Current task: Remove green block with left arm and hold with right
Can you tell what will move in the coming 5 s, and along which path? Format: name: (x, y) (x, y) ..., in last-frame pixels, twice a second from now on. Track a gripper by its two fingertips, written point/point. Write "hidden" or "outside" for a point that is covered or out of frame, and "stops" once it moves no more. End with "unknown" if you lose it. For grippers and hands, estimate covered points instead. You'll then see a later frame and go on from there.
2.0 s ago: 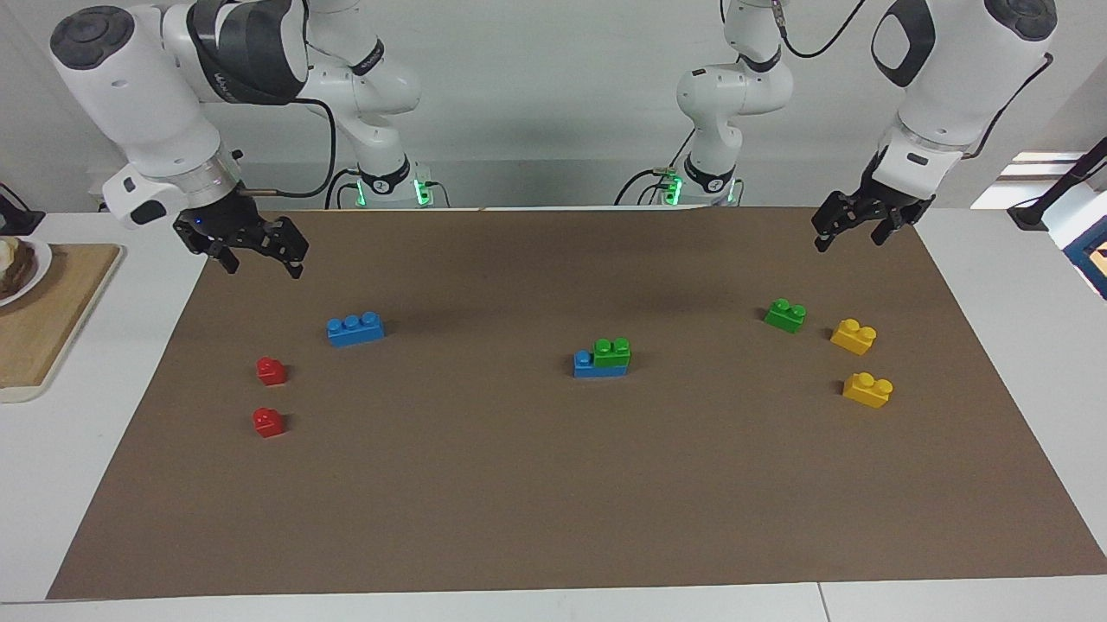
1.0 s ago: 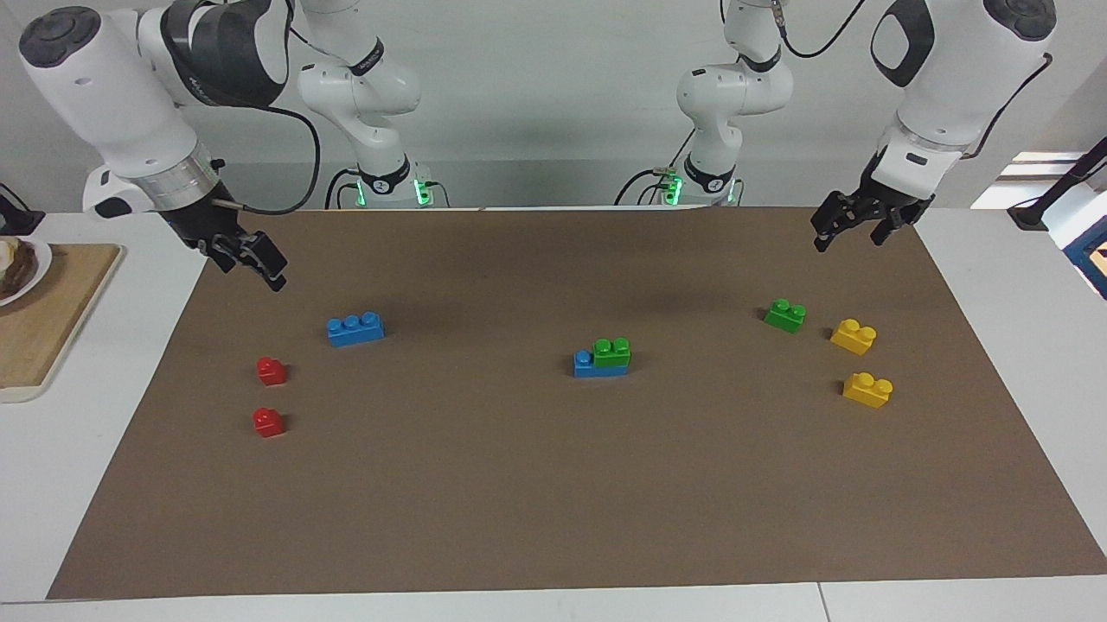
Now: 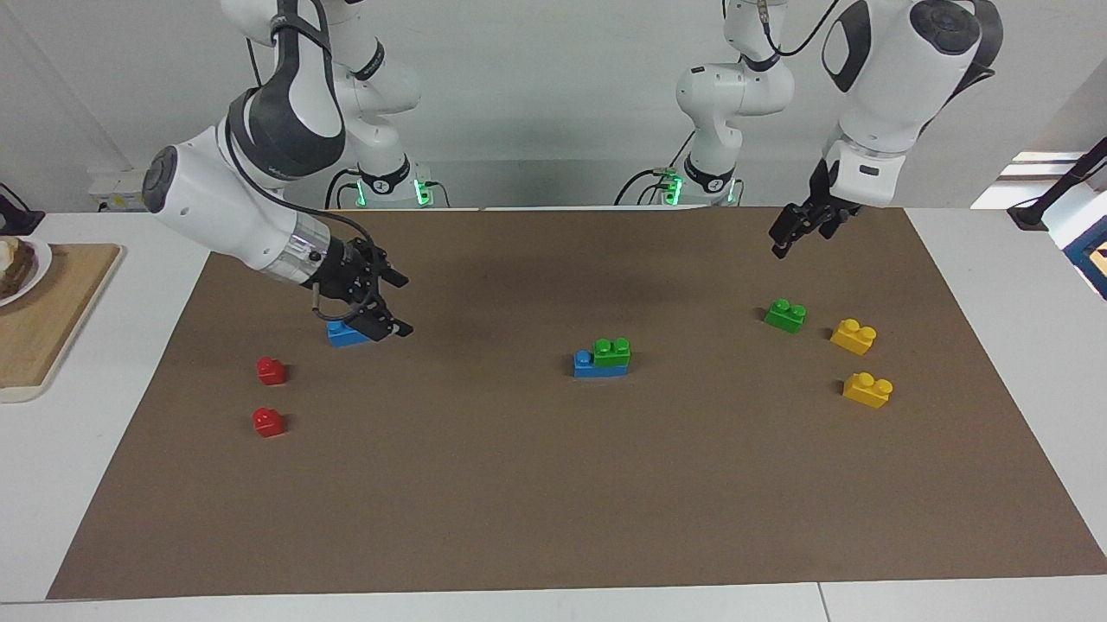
robot's left gripper: (782, 254)/(825, 235) (716, 273)/(734, 240) (664, 296)/(663, 257) (648, 337)/(638, 297) (644, 357)/(629, 317) (635, 370)/(620, 329) (632, 374)/(616, 334) (632, 375)/(616, 336) stops
robot's right gripper: (403, 286)/(407, 330) (468, 298)/(466, 345) (522, 305)/(525, 348) (549, 319)/(552, 360) (570, 327)/(572, 366) (580, 337)/(580, 376) (586, 343)/(586, 382) (585, 351)/(584, 390) (587, 360)/(586, 389) (589, 369)/(589, 383) (593, 369)/(592, 383)

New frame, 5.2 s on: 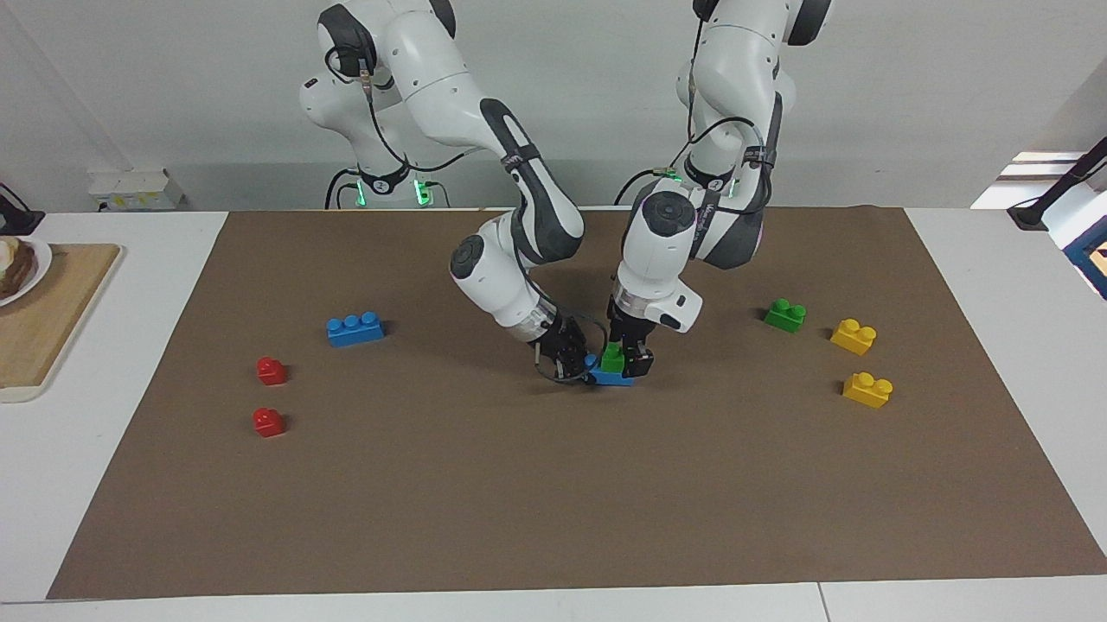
green block: (616, 358) (617, 356) (644, 327) (690, 322) (739, 330) (794, 346) (796, 359) stops
long blue block: (609, 371) (611, 371) (598, 374) (519, 393) (439, 408) (347, 404) (358, 400) stops
robot's left gripper: (627, 375)/(616, 347) (628, 370)/(622, 355) (658, 335)/(652, 320) (719, 339)/(719, 323) (779, 351)/(781, 336) (805, 364)/(808, 350) (797, 377)/(800, 364) (796, 378)/(800, 365) (797, 385)/(808, 352) (820, 369)/(834, 334) (838, 326)/(879, 303)
robot's right gripper: (595, 368)/(595, 382) (596, 368)/(596, 382) (589, 371)/(588, 386) (466, 396)/(466, 413) (359, 411)/(358, 428) (342, 404)/(341, 420) (348, 400)/(347, 415) (348, 400)/(346, 415) (348, 394)/(349, 425) (317, 371)/(327, 405) (276, 325)/(318, 342)

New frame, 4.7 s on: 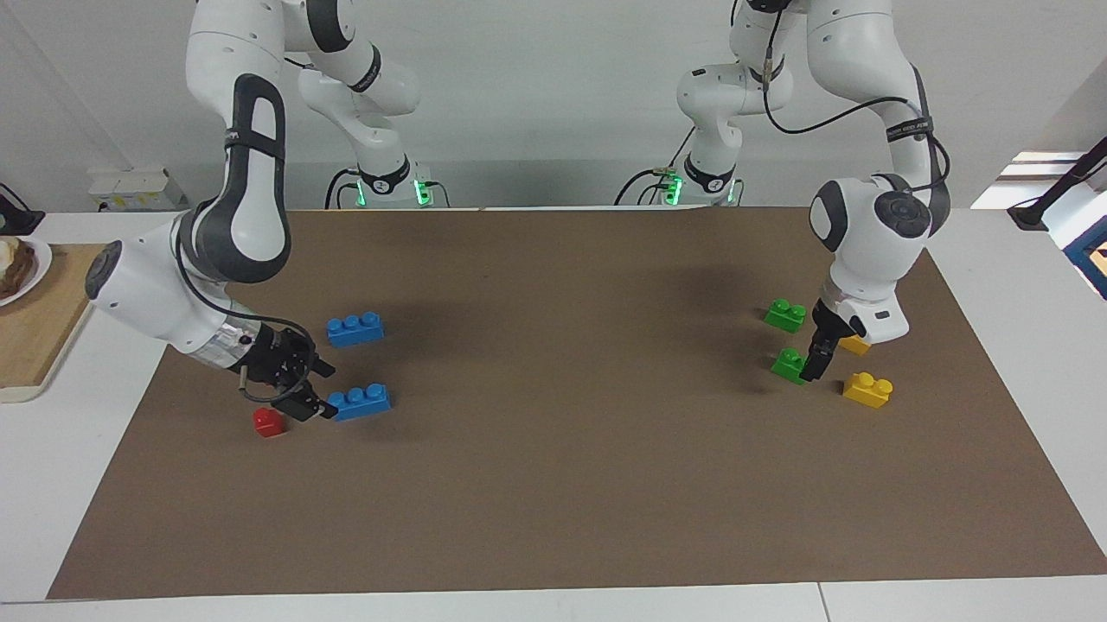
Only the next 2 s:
robot's left gripper: (828, 357)/(848, 323) (841, 305)/(887, 286) (840, 257)/(894, 246) (833, 241)/(887, 234) (832, 241)/(885, 234)
robot's right gripper: (312, 363)/(332, 392) (263, 297)/(313, 305) (248, 242)/(305, 243) (220, 247)/(285, 244) (218, 251)/(283, 248)

